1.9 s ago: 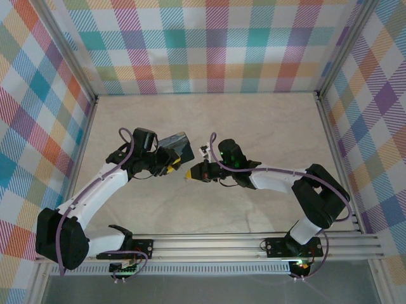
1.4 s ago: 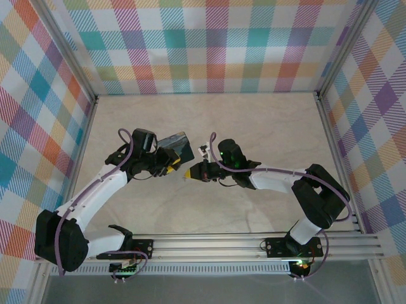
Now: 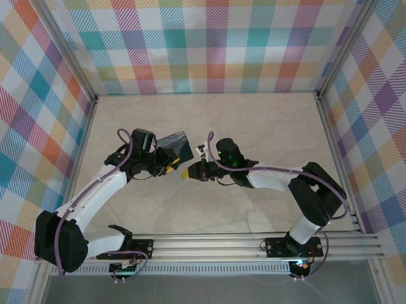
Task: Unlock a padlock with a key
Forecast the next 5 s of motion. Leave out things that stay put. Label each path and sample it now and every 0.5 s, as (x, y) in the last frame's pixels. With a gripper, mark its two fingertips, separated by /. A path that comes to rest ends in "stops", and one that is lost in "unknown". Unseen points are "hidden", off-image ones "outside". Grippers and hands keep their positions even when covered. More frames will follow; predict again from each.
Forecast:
dark teal painted tin box: (172, 153) (173, 149) (173, 147) (171, 149) (170, 152) (169, 154) (168, 153) (167, 154) (166, 152) (164, 149) (164, 147)
small silver keys on ring: (183, 173) (184, 172) (183, 170) (183, 171) (182, 172) (181, 172) (181, 172) (181, 172) (179, 171) (177, 169) (176, 169)

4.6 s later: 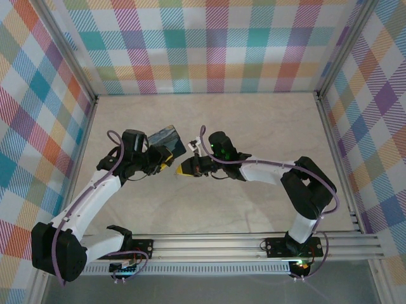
dark teal painted tin box: (164, 148) (164, 146) (163, 143) (165, 143) (168, 149) (172, 152) stops
small brass padlock: (167, 161) (167, 162) (168, 160) (170, 159) (170, 164) stops
small silver keys on ring: (177, 169) (175, 169) (174, 168) (178, 167) (184, 170) (187, 174) (187, 175) (186, 173) (184, 173) stops
robot's left gripper: (168, 159)/(171, 155) (167, 160)/(171, 157) (167, 159)/(171, 155) (172, 155)/(176, 152) (169, 162)/(173, 158) (173, 162)/(177, 158) stops
robot's right gripper: (177, 168)/(177, 168) (176, 169)/(176, 169) (175, 168)/(175, 168) (178, 166)/(178, 166) (184, 170)/(184, 170) (189, 176)/(189, 176) (187, 173)/(187, 173) (185, 171)/(185, 171) stops

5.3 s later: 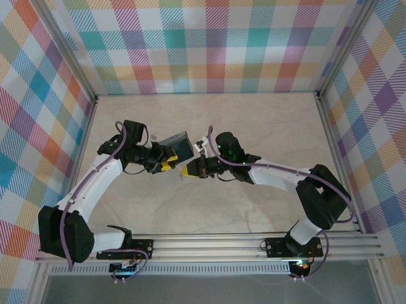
dark teal painted tin box: (172, 151) (168, 151) (163, 151) (165, 152) (166, 149) (161, 151) (155, 157) stops
small brass padlock: (172, 163) (169, 163) (166, 163) (167, 164) (170, 161) (166, 163) (161, 167) stops
small silver keys on ring: (181, 172) (178, 171) (173, 170) (173, 171) (175, 167) (172, 168) (167, 171) stops
robot's left gripper: (173, 162)/(176, 157) (169, 162)/(173, 158) (165, 162)/(169, 157) (167, 164)/(171, 161) (168, 161)/(172, 157) (170, 158)/(174, 154) (159, 165)/(163, 160) (158, 165)/(162, 160) stops
robot's right gripper: (182, 169)/(182, 169) (180, 168)/(180, 168) (174, 168)/(174, 168) (174, 167)/(174, 167) (174, 164)/(174, 164) (178, 158)/(179, 158) (188, 161)/(191, 162) (170, 165)/(172, 165) (168, 166)/(169, 166) (166, 167)/(166, 167) (164, 164)/(165, 164)

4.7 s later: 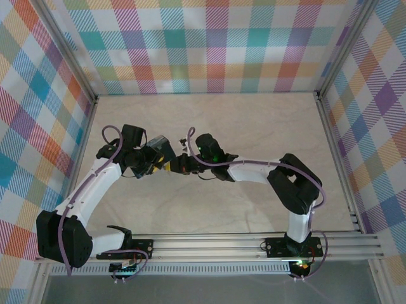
dark teal painted tin box: (154, 156) (155, 160) (158, 157) (159, 156) (160, 156) (160, 154) (167, 153) (171, 153) (170, 152) (166, 153) (165, 154)
small brass padlock: (159, 164) (160, 167) (164, 162) (165, 160) (165, 159) (166, 157) (169, 154) (172, 153) (171, 152) (168, 151) (166, 149)
small silver keys on ring: (167, 169) (168, 172) (171, 167) (171, 166) (171, 165) (172, 162) (174, 159) (176, 159) (174, 159) stops
robot's left gripper: (158, 163)/(161, 159) (158, 166)/(161, 161) (162, 162)/(166, 158) (163, 160)/(167, 156) (164, 160)/(168, 156) (165, 159)/(169, 154) (169, 152)/(169, 152) (170, 152)/(170, 151) (171, 149)/(171, 149) (163, 151)/(170, 143) (147, 147)/(156, 139)
robot's right gripper: (165, 165)/(165, 165) (168, 167)/(173, 166) (185, 177)/(188, 169) (175, 164)/(177, 157) (172, 162)/(174, 157) (173, 158)/(174, 157) (174, 155)/(175, 155) (189, 158)/(197, 155) (172, 157)/(178, 149) (175, 149)/(177, 147) (177, 153)/(182, 147)

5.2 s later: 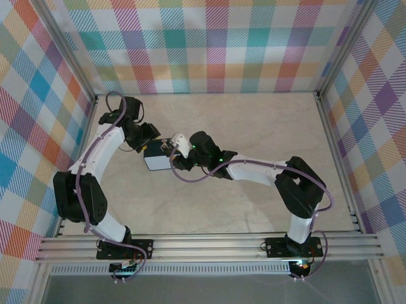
dark teal painted tin box: (165, 154) (165, 154) (169, 154) (171, 155) (171, 155) (173, 155) (173, 155) (173, 153) (173, 153) (179, 153) (180, 154)
small brass padlock: (166, 149) (166, 149) (170, 151) (172, 152) (174, 153) (176, 153) (176, 153) (176, 151) (178, 151) (183, 153) (183, 154)
small silver keys on ring: (171, 158) (171, 158) (176, 160) (178, 160) (180, 160) (181, 160) (181, 160) (182, 158) (183, 158) (189, 158) (189, 160)
robot's left gripper: (145, 144)/(155, 136) (145, 144)/(156, 138) (153, 145)/(165, 138) (165, 151)/(178, 144) (167, 152)/(178, 146) (167, 154)/(179, 146) (172, 155)/(184, 148) (173, 154)/(182, 148) (177, 153)/(182, 150) (181, 153)/(186, 150) (182, 153)/(186, 150)
robot's right gripper: (171, 155)/(177, 146) (164, 152)/(169, 144) (176, 149)/(183, 138) (195, 146)/(204, 138) (197, 151)/(207, 144) (198, 152)/(206, 145) (199, 154)/(208, 147) (201, 157)/(210, 150) (196, 164)/(203, 156) (191, 157)/(195, 148) (187, 156)/(190, 149)

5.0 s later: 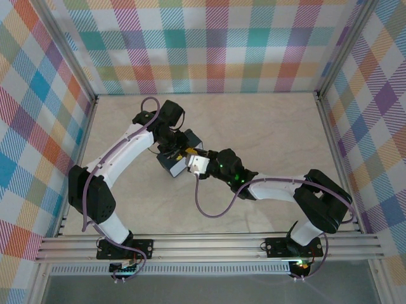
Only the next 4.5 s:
small brass padlock: (183, 154) (182, 154) (182, 155) (182, 154) (181, 154) (180, 151) (178, 146) stops
small silver keys on ring: (189, 160) (188, 160) (188, 160) (188, 159) (186, 159) (184, 157) (181, 154) (178, 151) (175, 149) (175, 148)
robot's left gripper: (182, 153)/(186, 150) (180, 152)/(184, 149) (181, 153)/(185, 149) (181, 153)/(185, 149) (180, 153)/(185, 149) (177, 150)/(181, 147) (168, 151)/(179, 143) (146, 145)/(158, 137) (142, 136)/(154, 128) (142, 143)/(155, 136)
robot's right gripper: (187, 156)/(190, 149) (188, 154)/(189, 152) (188, 155)/(189, 151) (188, 153)/(189, 151) (184, 155)/(187, 148) (179, 150)/(180, 147) (179, 147)/(179, 145) (184, 141)/(185, 138) (189, 134)/(191, 131) (203, 128)/(211, 121)

